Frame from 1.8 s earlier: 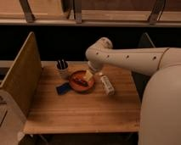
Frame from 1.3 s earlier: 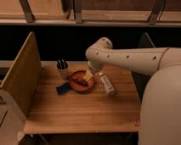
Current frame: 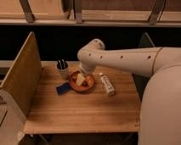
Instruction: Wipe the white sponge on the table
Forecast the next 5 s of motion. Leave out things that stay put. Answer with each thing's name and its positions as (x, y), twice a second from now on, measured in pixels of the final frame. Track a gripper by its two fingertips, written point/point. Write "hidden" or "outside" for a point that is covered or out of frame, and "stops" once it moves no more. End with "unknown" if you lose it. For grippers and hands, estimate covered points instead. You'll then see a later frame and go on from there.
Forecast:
robot's right gripper: (79, 84)/(89, 70) (74, 90)/(83, 74) (71, 90)/(79, 74) (61, 90)/(63, 74) (61, 90)/(62, 74) (60, 91)/(60, 76) (55, 97)/(52, 83) (55, 97)/(52, 83) (56, 98)/(53, 85) (60, 96)/(57, 83) (61, 97)/(59, 86)

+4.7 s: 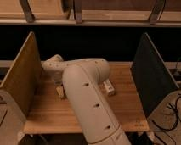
blue sponge: (64, 89) (63, 89) (60, 92) (57, 93) (58, 94) (60, 94) (62, 95) hidden hidden hidden (57, 106)
robot's right gripper: (61, 98)/(59, 85) (60, 95)/(59, 86) (57, 94)/(56, 93) (52, 101)/(52, 100) (54, 104)/(53, 103) (54, 104)/(54, 103) (64, 101)/(64, 100) (68, 98)/(68, 97) (64, 94)/(64, 93) (57, 96)/(57, 96) (58, 104)/(58, 103)

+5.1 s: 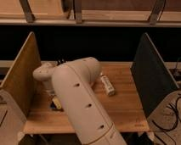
blue sponge: (57, 106) (67, 101) hidden (56, 99) (57, 107) (64, 107) (70, 100) (68, 96) (59, 95) (58, 99) hidden
robot's right gripper: (60, 105)/(60, 104) (70, 100)/(70, 99) (66, 92)/(65, 91) (58, 96)/(57, 95) (59, 105)/(59, 105) (68, 106)/(68, 105) (73, 99)/(73, 98) (70, 94)/(70, 93) (60, 92)/(60, 92) (55, 99)/(55, 98) (68, 99)/(67, 93)

